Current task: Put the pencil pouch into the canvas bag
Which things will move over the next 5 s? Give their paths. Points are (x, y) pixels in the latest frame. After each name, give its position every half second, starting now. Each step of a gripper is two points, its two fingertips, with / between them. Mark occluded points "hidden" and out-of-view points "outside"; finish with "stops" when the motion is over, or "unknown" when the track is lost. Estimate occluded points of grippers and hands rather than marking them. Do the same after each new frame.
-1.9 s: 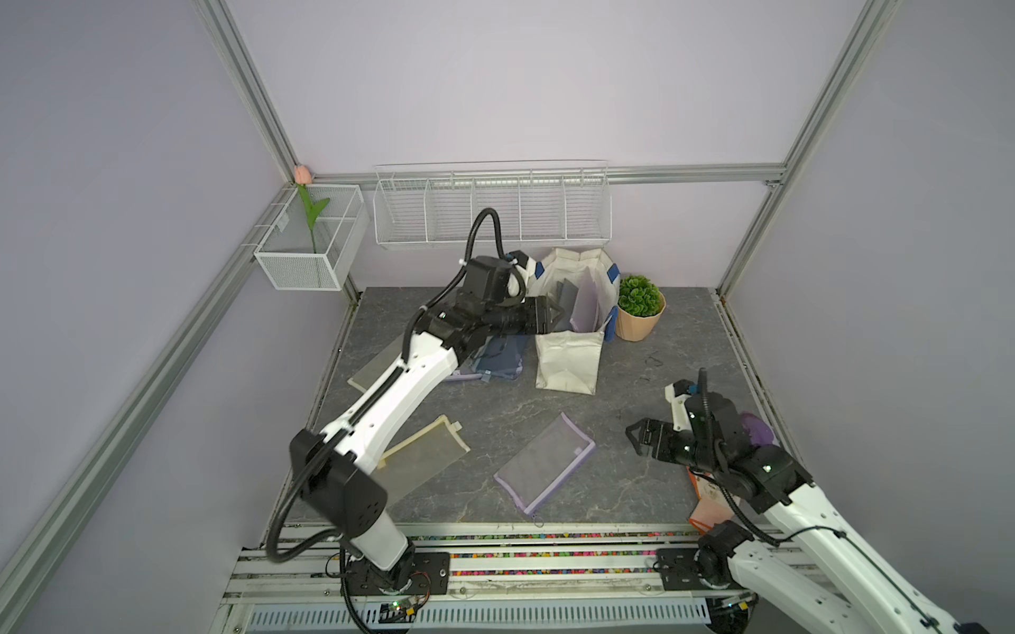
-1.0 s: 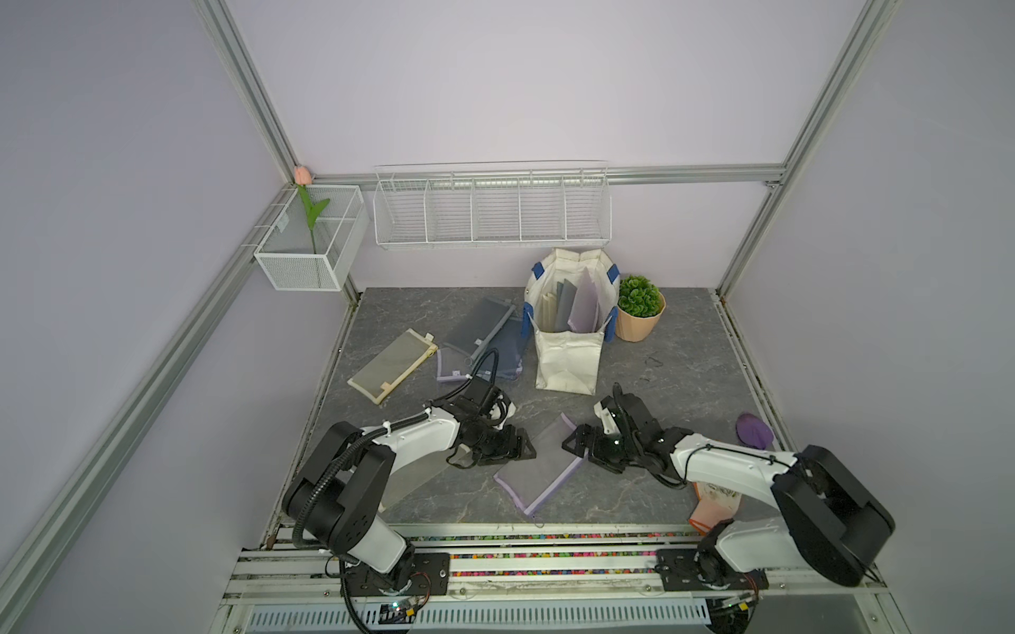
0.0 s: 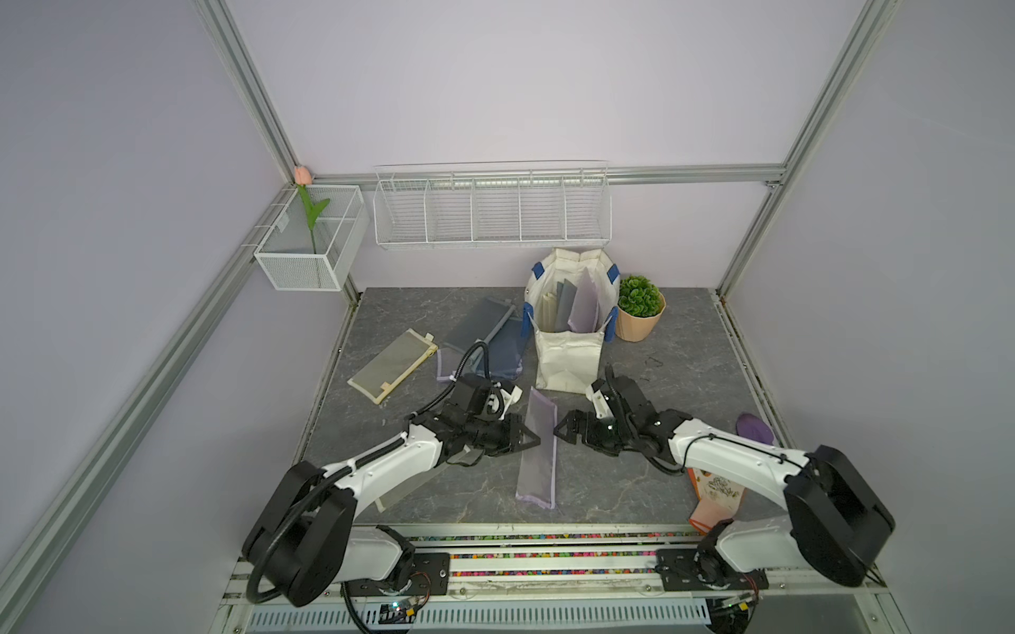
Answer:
lavender mesh pencil pouch: (539, 449) (539, 373) (547, 275) (561, 264) (577, 284) (582, 300) stops
cream mesh pencil pouch: (416, 463) (416, 463) (416, 463) (416, 463) (416, 463) (416, 463) (416, 463) (416, 463) (416, 463) (436, 464) (470, 466)
robot's left gripper: (537, 442)/(538, 441) (535, 376)/(536, 376) (546, 270)/(548, 270) (572, 250)/(573, 250) (582, 285)/(583, 285) (585, 300)/(586, 300) (579, 303)/(592, 304) (554, 292)/(577, 295) (456, 409)/(482, 401) (440, 453)/(465, 437) (495, 444)/(518, 432)
robot's right gripper: (552, 428)/(581, 437) (588, 391)/(620, 396) (617, 392)/(651, 400) (630, 402)/(665, 410) (637, 411)/(673, 420) (643, 416)/(679, 425) (646, 418)/(681, 428) (639, 415)/(674, 424) (608, 419)/(637, 422) (568, 430)/(597, 427) (578, 438)/(610, 438)

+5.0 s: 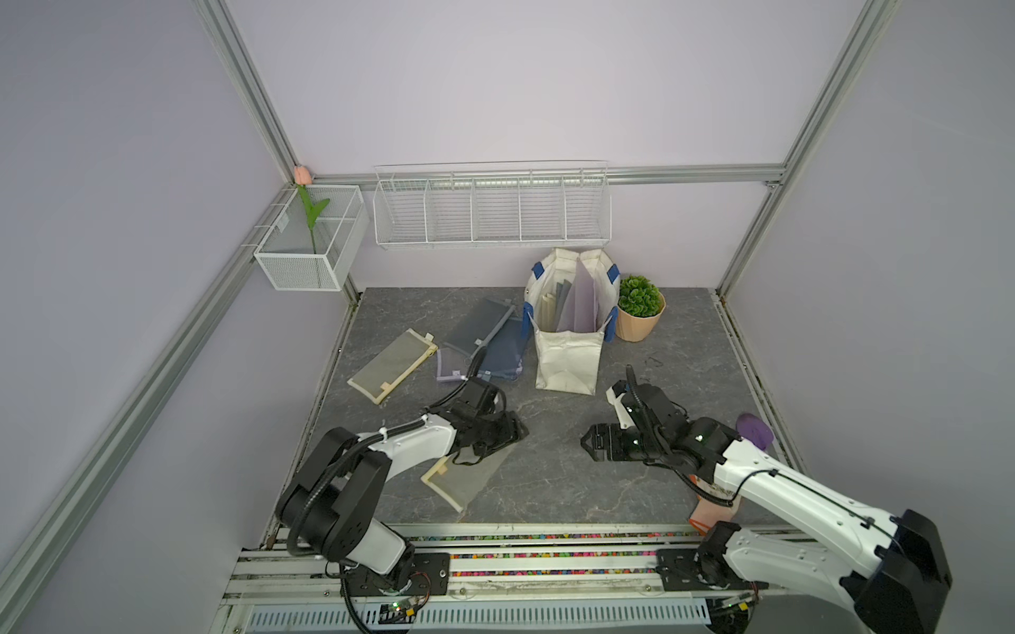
cream mesh pencil pouch: (473, 466) (499, 462) (504, 460) (507, 458) (520, 443) (519, 438) (519, 448) (524, 444) (524, 441) (510, 424) (501, 363)
robot's left gripper: (503, 444)/(526, 433) (528, 429)/(552, 421) (450, 479)/(476, 462) (456, 488)/(479, 468) (475, 440)/(495, 424) (479, 412)/(502, 400) (469, 440)/(498, 425) (486, 464)/(506, 444) (499, 443)/(514, 424) (507, 434)/(508, 433) (485, 355)/(487, 354)
robot's right gripper: (579, 438)/(611, 439) (580, 442)/(612, 444) (530, 420)/(560, 417) (517, 427)/(546, 423) (526, 462)/(555, 454) (536, 476)/(564, 461) (542, 433)/(573, 425) (524, 428)/(555, 422) (522, 441)/(548, 435) (522, 454)/(542, 449) (531, 410)/(562, 400)

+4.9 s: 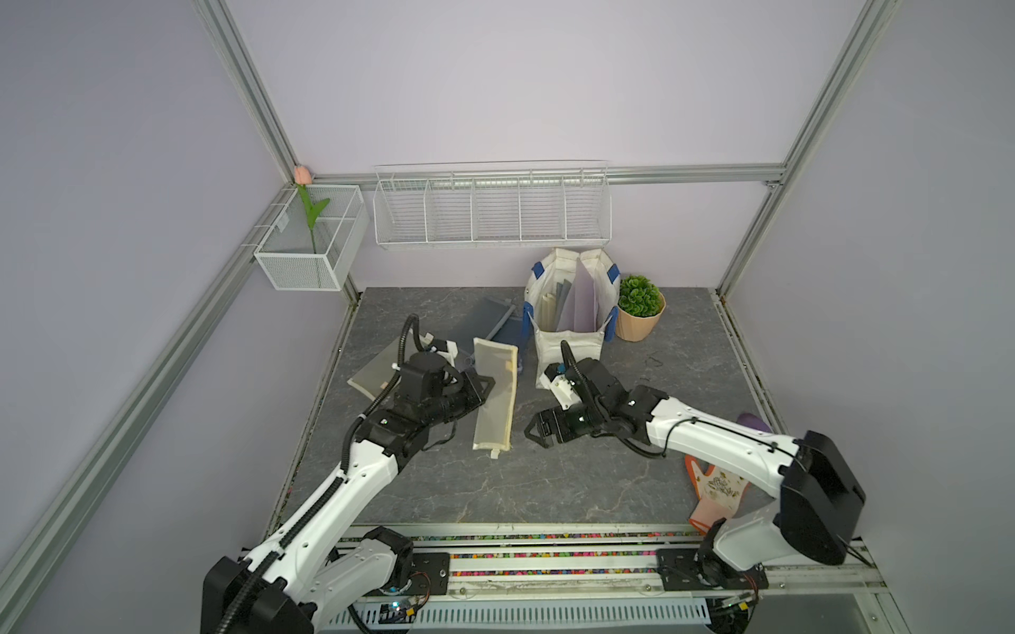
cream mesh pencil pouch: (495, 396) (517, 271) (574, 263) (580, 285) (582, 297) stops
gray mesh pencil pouch: (479, 328) (479, 328) (479, 328) (479, 328) (479, 328) (479, 328) (479, 328) (479, 328) (483, 342) (495, 405) (503, 450)
blue mesh pencil pouch: (503, 346) (503, 346) (503, 346) (503, 346) (503, 346) (503, 346) (503, 346) (503, 346) (504, 353) (511, 391) (514, 418)
translucent purple-edged pencil pouch: hidden (477, 361) (477, 361) (477, 361) (477, 361) (477, 361) (477, 361) (477, 361) (482, 370) (508, 415) (528, 449)
robot's left gripper: (491, 382)/(492, 382) (515, 260)/(516, 259) (573, 251)/(575, 251) (582, 280)/(583, 279) (582, 288)/(584, 288) (568, 293)/(592, 291) (494, 315)/(526, 306) (463, 340)/(485, 327) (477, 358)/(495, 345) (492, 406)/(511, 394) (511, 448)/(533, 438)
robot's right gripper: (522, 430)/(552, 420) (588, 377)/(622, 374) (622, 377)/(656, 379) (631, 384)/(664, 387) (633, 388)/(666, 390) (635, 387)/(668, 390) (609, 386)/(642, 382) (548, 394)/(580, 386) (546, 392)/(579, 385) (542, 394)/(574, 387) (527, 416)/(557, 410)

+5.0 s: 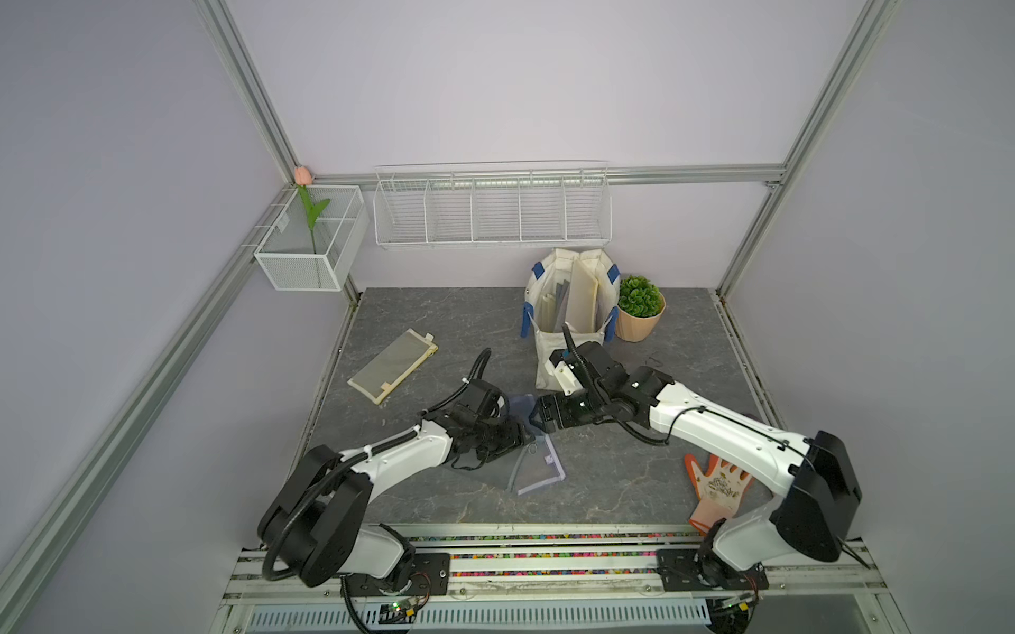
gray mesh pencil pouch: (503, 450) (487, 451) (475, 450) (471, 446) (465, 431) (471, 384) (517, 328) (563, 273) (575, 289) (577, 293) (577, 298)
robot's left gripper: (511, 448)/(533, 438) (461, 466)/(481, 446) (456, 484)/(469, 458) (463, 465)/(473, 442) (463, 441)/(465, 436) (461, 372)/(462, 371) (515, 275)/(516, 274) (573, 256)/(574, 256) (576, 296)/(577, 296) (580, 297)/(581, 297) (562, 296)/(579, 297)
robot's right gripper: (527, 416)/(557, 410) (476, 433)/(503, 423) (476, 429)/(503, 419) (482, 438)/(499, 432) (490, 430)/(491, 430) (501, 392)/(520, 385) (582, 347)/(616, 349) (631, 359)/(667, 368) (641, 366)/(677, 376) stops

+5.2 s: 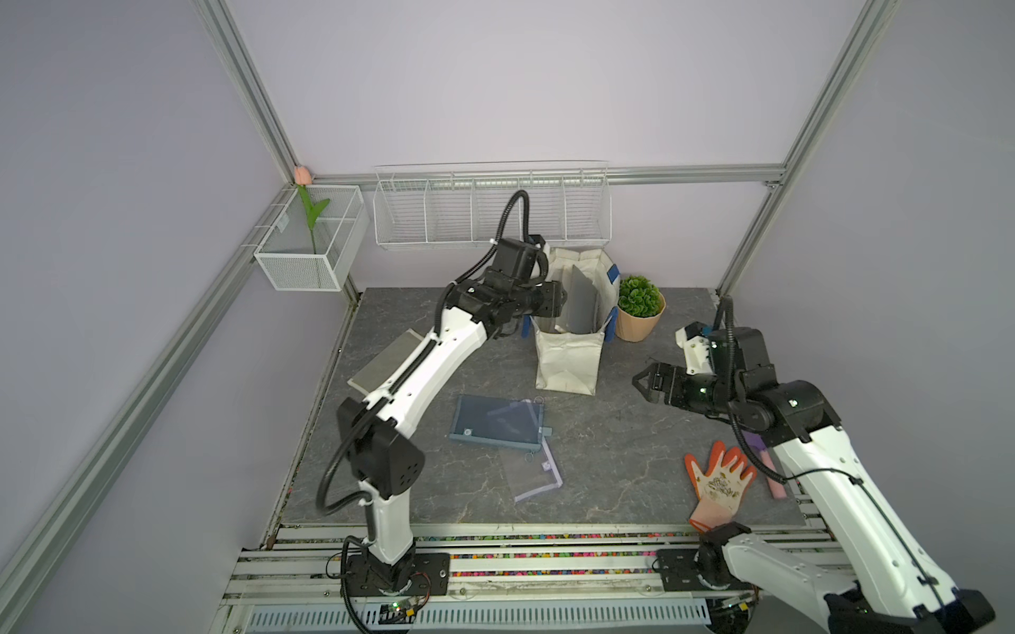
blue mesh pencil pouch: (498, 422) (498, 422) (498, 422) (498, 422) (499, 420) (500, 415) (500, 400) (499, 377) (504, 316) (547, 281) (581, 290)
robot's left gripper: (542, 295)/(566, 297) (485, 412)/(510, 403) (469, 437)/(489, 418) (471, 455)/(489, 434) (476, 448)/(490, 427) (482, 433)/(491, 416) (489, 418)/(490, 417) (486, 372)/(487, 371) (487, 306)/(488, 306) (544, 248)/(545, 248) (572, 286)/(573, 286)
robot's right gripper: (635, 378)/(670, 387) (557, 410)/(591, 408) (510, 423)/(541, 418) (504, 434)/(535, 429) (484, 413)/(516, 405) (494, 428)/(525, 423) (489, 437)/(520, 431) (518, 396)/(550, 392) (581, 340)/(613, 344) (610, 349)/(642, 356) (634, 354)/(668, 363)

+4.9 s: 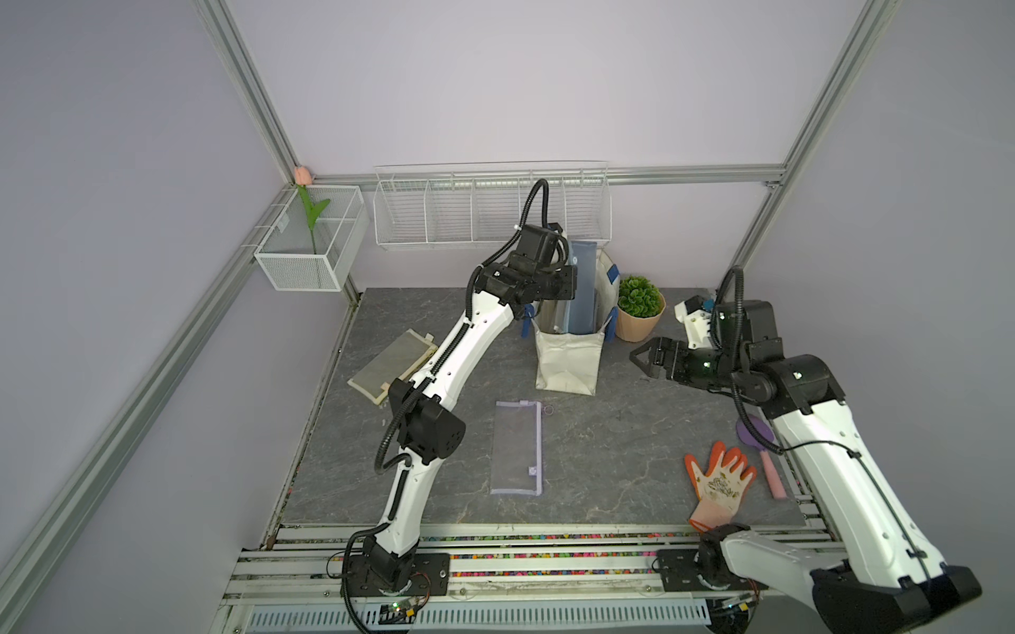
translucent purple-edged pencil pouch: (517, 447) (517, 447) (517, 447) (517, 447) (517, 447) (519, 447) (520, 439) (516, 389) (531, 293) (564, 274) (579, 288)
robot's left gripper: (572, 282)/(574, 282) (574, 304)/(575, 304) (560, 290)/(580, 291) (495, 381)/(522, 378) (483, 438)/(506, 428) (497, 441)/(514, 431) (515, 438)/(516, 438) (508, 381)/(509, 381) (530, 283)/(532, 283) (563, 262)/(564, 262) (577, 285)/(579, 285)
robot's right gripper: (632, 353)/(666, 362) (636, 356)/(670, 365) (636, 371)/(670, 381) (599, 422)/(631, 428) (541, 441)/(572, 442) (519, 432)/(546, 433) (520, 433)/(540, 435) (530, 401)/(560, 396) (587, 366)/(623, 365) (615, 362)/(652, 364) (621, 361)/(656, 365)

